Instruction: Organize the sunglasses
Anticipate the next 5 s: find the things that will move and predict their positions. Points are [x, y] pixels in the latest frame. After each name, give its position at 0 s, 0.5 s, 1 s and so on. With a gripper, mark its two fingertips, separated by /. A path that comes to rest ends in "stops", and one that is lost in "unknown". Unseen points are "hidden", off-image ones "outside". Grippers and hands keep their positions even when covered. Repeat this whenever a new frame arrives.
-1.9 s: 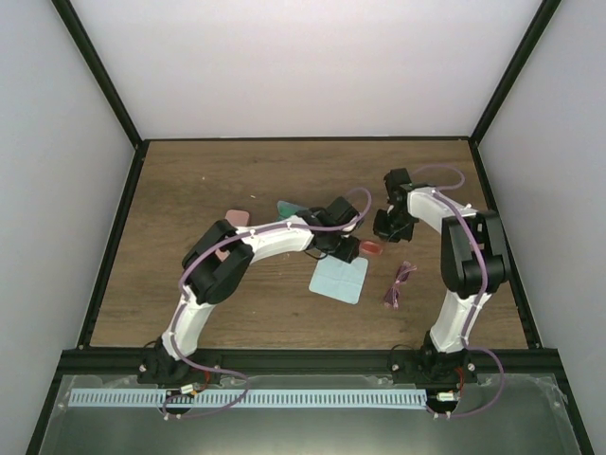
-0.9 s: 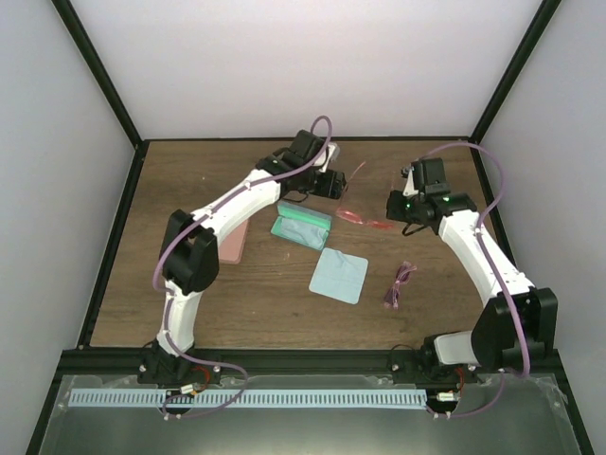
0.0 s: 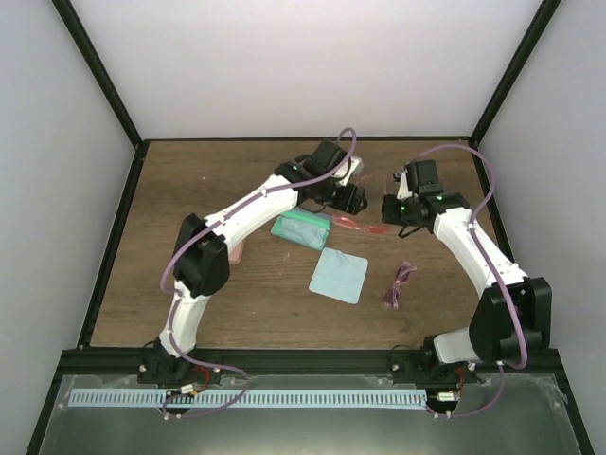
red sunglasses: [361, 224] [360, 225] [359, 227] [358, 225] [358, 224] [359, 222] [360, 226] [359, 240] [359, 245] stops
robot's left gripper: [344, 199]/[364, 205] [343, 194]/[365, 199] [312, 167]/[331, 168] [336, 183]/[354, 185] [349, 199]/[368, 203] [345, 205]/[366, 210] [323, 184]/[347, 182] [335, 202]/[355, 201] [342, 213]/[357, 212] [355, 242]/[355, 242] [351, 261]/[351, 261]
robot's right gripper: [385, 212]/[385, 212] [384, 211]/[385, 211] [383, 215]/[384, 215] [382, 213]/[383, 213] [381, 214]/[382, 214] [382, 213]/[382, 213] [389, 217]/[389, 217] [393, 240]/[395, 241] [392, 229]/[398, 231] [377, 217]/[377, 217] [374, 229]/[374, 229]

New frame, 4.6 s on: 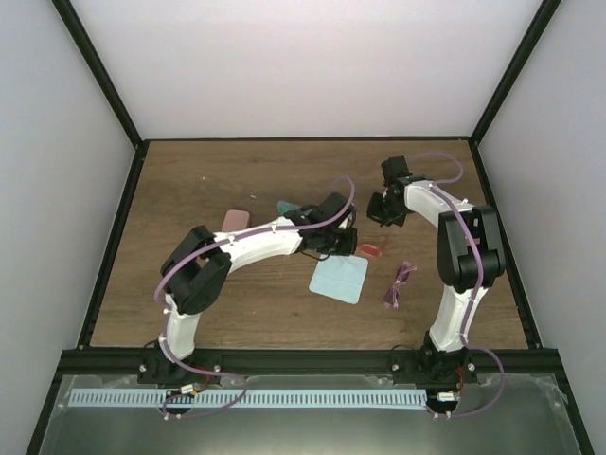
red sunglasses: [359, 246] [360, 246] [363, 248] [365, 250] [367, 249] stops
robot's left gripper: [355, 248]/[355, 248] [350, 263]/[350, 263] [359, 257]/[359, 257] [359, 257]/[359, 257] [359, 257]/[359, 257] [349, 261]/[349, 261] [348, 259]/[348, 259] [358, 256]/[358, 256] [359, 257]/[359, 257] stops
robot's right gripper: [376, 219]/[376, 219] [374, 235]/[374, 235] [371, 242]/[371, 242] [370, 250]/[370, 250] [374, 229]/[375, 229] [386, 259]/[388, 260] [388, 265]/[398, 271] [395, 259]/[412, 271] [400, 258]/[410, 265] stops

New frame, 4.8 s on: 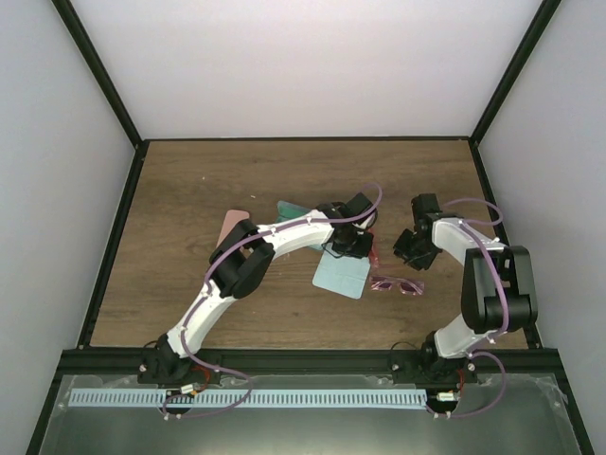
light blue cleaning cloth: [342, 272] [342, 272] [343, 271] [344, 270] [345, 269] [346, 267] [348, 263] stops
robot's left gripper: [363, 255]/[363, 255] [363, 254]/[363, 254] [363, 253]/[363, 253] [364, 251]/[364, 251] [364, 250]/[364, 250] [364, 249]/[364, 249] [366, 242]/[366, 242] stops
robot's right gripper: [399, 256]/[409, 262] [408, 261]/[408, 261] [416, 272]/[416, 272] [414, 257]/[414, 258] [411, 249]/[420, 256] [414, 245]/[415, 246] [410, 244]/[411, 244] [386, 237]/[387, 238] [377, 224]/[387, 227] [395, 235]/[401, 238] [388, 235]/[390, 236]

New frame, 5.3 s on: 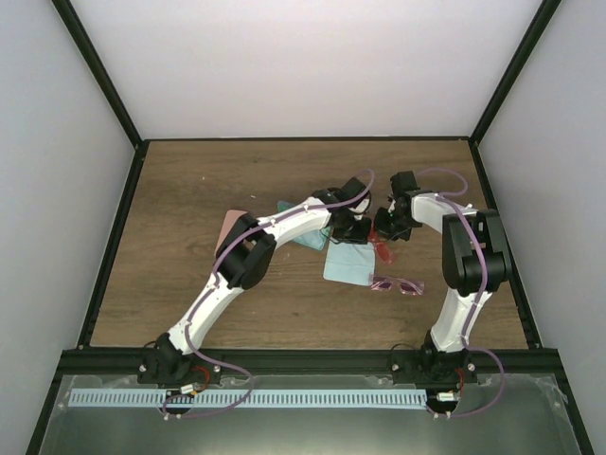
red sunglasses: [380, 242] [379, 241] [379, 240] [379, 239] [379, 237] [379, 235] [376, 228] [370, 227] [368, 228] stops
green glasses case: [301, 226] [301, 226] [301, 226] [301, 226] [301, 226] [301, 226] [301, 226] [301, 226] [302, 226] [308, 229] [316, 233]
robot's left gripper: [364, 242]/[364, 242] [364, 243]/[364, 243] [361, 243]/[361, 243] [355, 237]/[355, 237] [356, 233]/[356, 233] [357, 228]/[357, 228] [336, 189]/[336, 189] [277, 184]/[277, 184] [272, 202]/[272, 202] [281, 224]/[281, 224] [280, 240]/[280, 240]
robot's right gripper: [378, 234]/[379, 234] [372, 226]/[382, 230] [370, 229]/[387, 234] [367, 235]/[385, 239] [371, 237]/[377, 238] [375, 233]/[379, 234] [372, 221]/[376, 222] [365, 220]/[370, 222] stops

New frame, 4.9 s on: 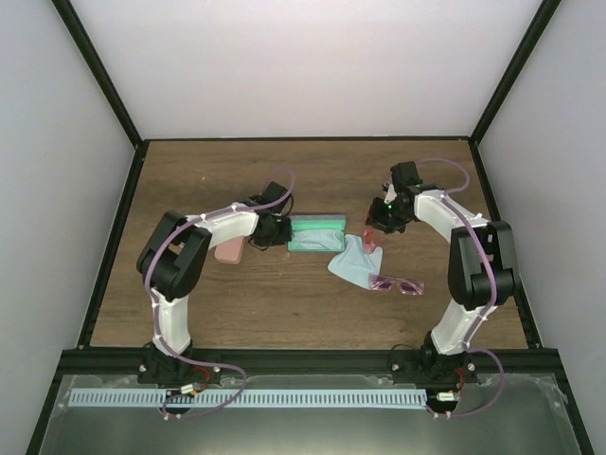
red sunglasses: [369, 231] [374, 236] [375, 238] [376, 239] [376, 239] [372, 232] [369, 225] [361, 223] [354, 234] [344, 241] [332, 242]
robot's left gripper: [283, 239]/[283, 239] [281, 228]/[281, 228] [281, 228]/[281, 228] [285, 225]/[285, 225] [282, 225]/[282, 225] [278, 223]/[278, 223] [274, 214]/[274, 214] [281, 206]/[281, 206] [297, 201]/[297, 201] [296, 224]/[296, 224] [296, 232]/[296, 232]
robot's right gripper: [367, 223]/[372, 225] [371, 227]/[378, 230] [372, 213]/[394, 221] [370, 230]/[395, 242] [370, 235]/[387, 242] [373, 233]/[380, 236] [370, 226]/[377, 229] [360, 215]/[367, 220] [355, 228]/[361, 233] [335, 236]/[341, 241] [328, 234]/[335, 241]

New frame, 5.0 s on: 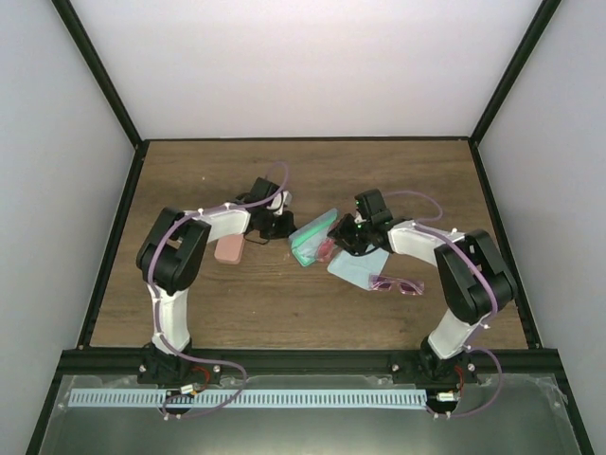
red sunglasses: [331, 242] [326, 241] [323, 240] stops
robot's right gripper: [328, 235]/[334, 241] [321, 234]/[327, 240] [320, 231]/[326, 238] [317, 228]/[324, 237] [319, 229]/[330, 239] [319, 228]/[321, 230] [313, 226]/[316, 228] [317, 229]/[320, 231] [316, 227]/[319, 229] [315, 229]/[318, 232] [325, 233]/[329, 235]

